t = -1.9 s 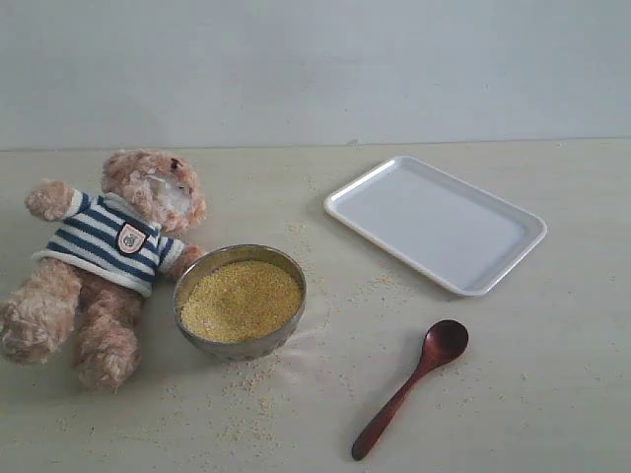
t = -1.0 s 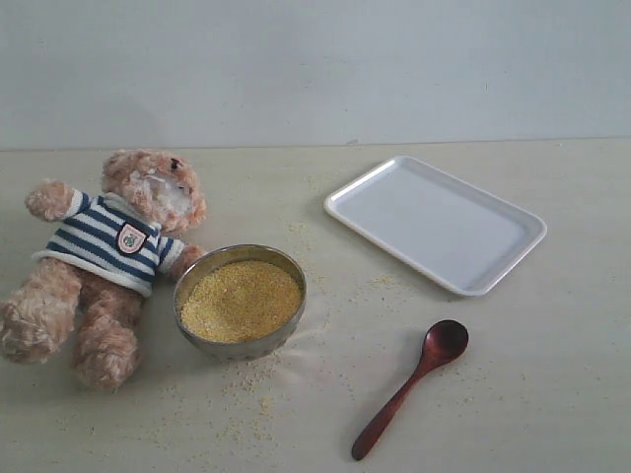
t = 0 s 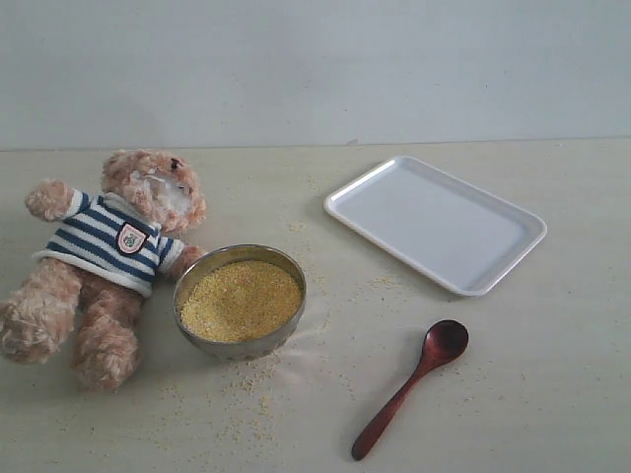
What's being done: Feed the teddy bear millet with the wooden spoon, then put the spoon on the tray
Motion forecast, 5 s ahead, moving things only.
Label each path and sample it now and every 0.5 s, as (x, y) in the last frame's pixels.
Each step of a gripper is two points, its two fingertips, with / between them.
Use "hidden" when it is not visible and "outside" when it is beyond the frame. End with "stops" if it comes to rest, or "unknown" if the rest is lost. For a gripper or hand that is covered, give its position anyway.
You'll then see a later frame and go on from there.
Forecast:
teddy bear in striped sweater: (103, 261) (103, 261) (103, 261) (103, 261) (103, 261) (103, 261) (103, 261) (104, 259) (62, 218) (56, 233) (95, 308)
robot's left gripper: outside outside outside outside (8, 254)/(54, 246) (29, 242)/(102, 232) (36, 244)/(107, 240) (86, 271)/(142, 264) (89, 244)/(113, 238) outside/(20, 267) (51, 376)/(71, 368)

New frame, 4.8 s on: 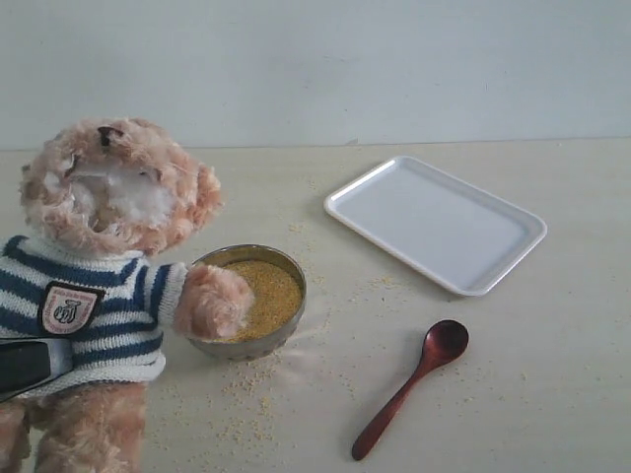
teddy bear in striped sweater: (96, 301) (93, 320) (91, 339) (89, 355) stops
robot's left gripper: (63, 361)/(80, 353) (26, 390)/(48, 376) (46, 449)/(67, 433) stops
robot's right gripper: outside outside outside outside outside outside (627, 284)/(629, 284) (578, 340)/(580, 340) (515, 381)/(517, 380) (406, 387)/(407, 386) (446, 395)/(447, 394)

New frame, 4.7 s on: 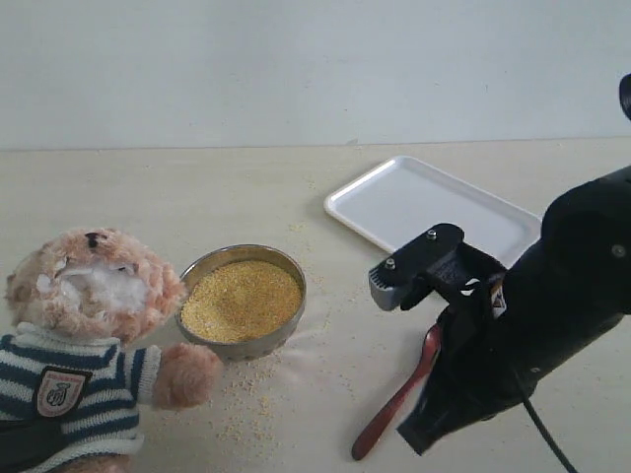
dark red wooden spoon: (413, 382) (413, 382) (413, 382) (413, 382) (413, 382) (413, 382) (413, 382) (413, 382) (413, 382) hidden (412, 239)
robot's right gripper: (438, 406)/(439, 405) (432, 399)/(434, 398) (540, 376)/(542, 375) (467, 384)/(469, 384) (389, 414)/(470, 420) (338, 372)/(405, 388) (361, 405)/(426, 426) (343, 412)/(407, 431) (377, 424)/(398, 430) (453, 365)/(472, 360) (464, 283)/(475, 263)

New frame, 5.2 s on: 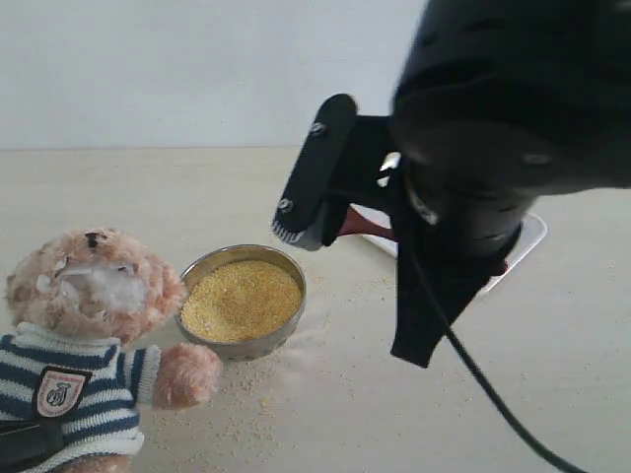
dark red wooden spoon: (412, 239) hidden hidden hidden hidden (313, 286) (310, 299) (296, 308) (288, 307) (279, 296) (256, 253)
robot's right gripper: (436, 269)/(443, 248) (343, 271)/(342, 252) (345, 261)/(342, 243) (348, 283)/(344, 266) (352, 314)/(350, 296) (345, 307)/(348, 290) (356, 303)/(360, 287) (338, 326)/(341, 309) (306, 341)/(315, 326) (310, 320)/(321, 308) (281, 287)/(295, 279)

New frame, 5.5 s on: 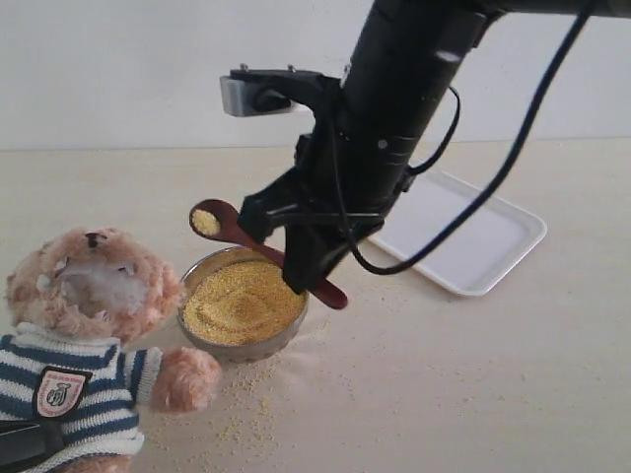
dark red wooden spoon: (261, 250) (308, 310) (275, 326) (200, 307) (180, 292) (185, 285) hidden hidden (286, 231) (323, 253) (327, 262)
robot's right gripper: (289, 288)/(303, 281) (335, 348)/(348, 341) (308, 372)/(321, 360) (245, 359)/(259, 341) (223, 341)/(235, 322) (228, 313)/(233, 291) (229, 291)/(230, 268) (246, 288)/(246, 265) (342, 239)/(350, 219) (360, 290)/(362, 272) (369, 263)/(368, 246)

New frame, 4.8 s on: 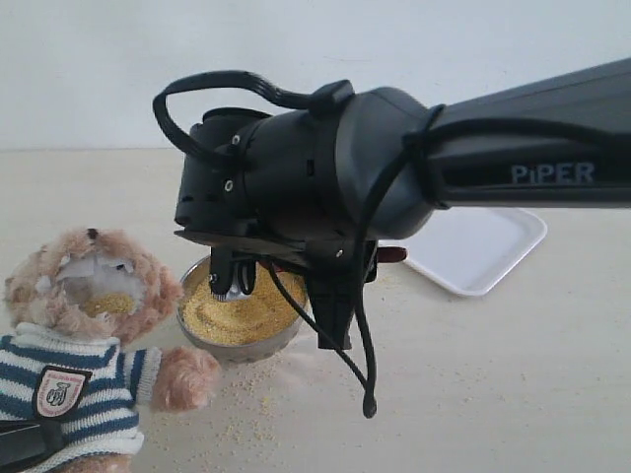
dark red wooden spoon: (330, 256) (320, 273) (303, 290) (296, 302) (291, 317) (286, 326) (277, 322) (279, 309) (273, 292) (259, 291) (260, 302)
robot's right gripper: (367, 267)/(367, 250) (356, 285)/(356, 268) (338, 303)/(339, 285) (333, 315)/(334, 298) (333, 330)/(335, 313) (311, 341)/(314, 323) (294, 357)/(301, 340) (317, 329)/(323, 314) (313, 322)/(323, 309) (305, 317)/(318, 307) (306, 362)/(320, 352)

